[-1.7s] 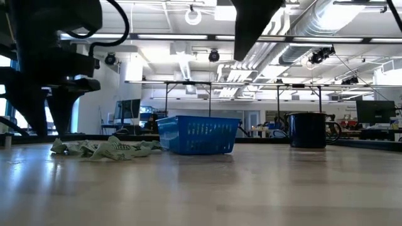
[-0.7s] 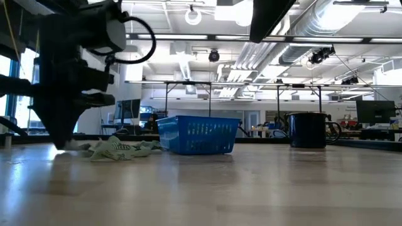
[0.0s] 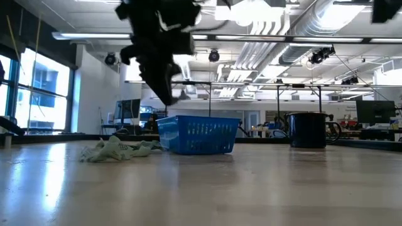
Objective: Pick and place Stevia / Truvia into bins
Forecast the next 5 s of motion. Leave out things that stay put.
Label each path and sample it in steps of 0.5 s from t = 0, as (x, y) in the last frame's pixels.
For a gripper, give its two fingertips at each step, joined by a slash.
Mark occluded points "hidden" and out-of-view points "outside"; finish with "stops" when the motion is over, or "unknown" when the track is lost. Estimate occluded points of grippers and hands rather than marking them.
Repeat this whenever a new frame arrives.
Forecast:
green sweetener packet: (100, 147) (100, 147) (100, 147) (100, 146) (110, 145) (102, 147) (99, 147) (98, 147) (127, 121) (198, 112) hidden
green sweetener packet: (138, 149) (138, 149) (138, 149) (138, 149) (148, 149) (151, 149) stops
robot's left gripper: (169, 105)/(168, 105) (151, 98)/(142, 95) (104, 114)/(97, 108) (114, 138)/(95, 141) (111, 152)/(104, 153) (91, 143)/(87, 143) (109, 126)/(97, 126) (109, 151)/(78, 154) (113, 138)/(107, 139) (199, 99)/(196, 100) (159, 86)/(152, 78)
robot's right gripper: (400, 3)/(378, 27) outside/(395, 67) (310, 89)/(293, 76) (321, 92)/(304, 82) (317, 92)/(304, 81) (318, 91)/(305, 78) (316, 90)/(304, 77) (314, 89)/(303, 76) (352, 81)/(332, 69) (399, 72)/(366, 63) (377, 73)/(348, 61)

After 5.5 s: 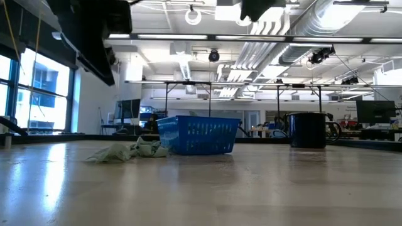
blue plastic basket: (199, 134) (199, 134) (199, 134) (199, 134) (199, 134) (199, 134) (203, 134) (213, 135) (222, 135) stops
robot's left gripper: (113, 86)/(110, 76) (104, 94)/(100, 87) (105, 97)/(102, 89) (112, 93)/(108, 85) (131, 84)/(131, 79) (145, 79)/(151, 70) (141, 110)/(148, 103) (167, 129)/(172, 123) (137, 137)/(138, 134) (154, 130)/(149, 130) (160, 145)/(149, 149)
robot's right gripper: (247, 24)/(255, 26) (190, 15)/(201, 46) outside/(204, 11) outside outside (331, 0)/(307, 30) (318, 53)/(307, 74) (325, 87)/(318, 103) (325, 89)/(318, 104) (325, 89)/(318, 104) (327, 92)/(320, 107)

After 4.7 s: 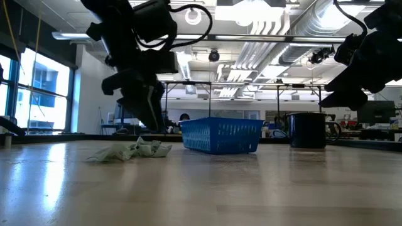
green sweetener packet: (151, 145) (146, 146) (134, 145) (129, 145) (129, 145) (130, 145) (130, 144) (160, 124) (217, 82) hidden hidden
robot's left gripper: (163, 128)/(155, 132) (163, 146)/(155, 150) (152, 149)/(151, 149) (192, 98)/(191, 98) (134, 119)/(130, 115) (122, 140)/(112, 139) (139, 144)/(134, 144) (150, 134)/(149, 134) (219, 95)/(219, 94) (168, 91)/(160, 85) (133, 140)/(110, 140)

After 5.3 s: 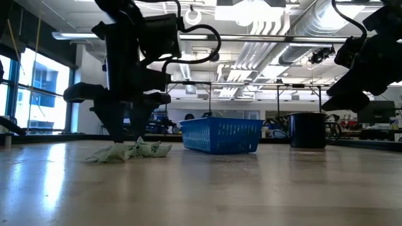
green sweetener packet: (104, 154) (104, 154) (104, 154) (104, 154) (104, 154) (104, 154) (104, 154) (104, 154) (92, 155) (65, 153) (145, 118)
robot's left gripper: (140, 145)/(119, 148) (134, 155)/(126, 156) (205, 89)/(203, 90) (213, 127)/(211, 129) (218, 105)/(217, 107) (154, 123)/(150, 120) (86, 113)/(92, 106) (80, 143)/(98, 135) (88, 159)/(108, 154) (71, 161)/(77, 162) (144, 109)/(145, 108)

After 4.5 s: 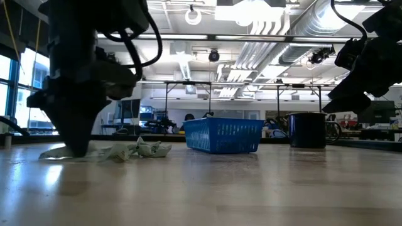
green sweetener packet: (65, 153) (145, 118) (225, 83) (259, 117) (260, 117) (260, 117) (260, 117) (260, 117) (260, 117) (258, 117) (248, 118)
green sweetener packet: (118, 151) (118, 151) (118, 151) (118, 151) (118, 151) (118, 151) (118, 151) (134, 149) (189, 117) (232, 90) hidden
robot's left gripper: (71, 161)/(77, 162) (144, 109)/(145, 108) (225, 83)/(226, 82) (210, 103)/(215, 98) (131, 110)/(131, 109) (110, 139)/(105, 136) (122, 153)/(121, 149) (132, 158)/(132, 158) (198, 80)/(198, 79) (235, 99)/(236, 98) (221, 139)/(222, 139)

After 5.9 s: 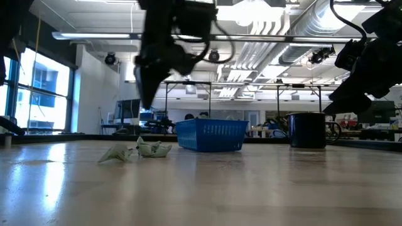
green sweetener packet: (116, 153) (116, 153) (116, 153) (109, 153) (108, 150) (148, 140) (187, 129) (207, 122) (202, 121) stops
robot's left gripper: (147, 109)/(149, 109) (103, 102)/(112, 96) (94, 128)/(130, 115) (91, 155)/(131, 144) (91, 164)/(106, 162) (159, 99)/(161, 98) (213, 100)/(214, 99) (214, 121)/(218, 120) (187, 94)/(196, 91) (149, 103)/(165, 101) (139, 135)/(155, 135)

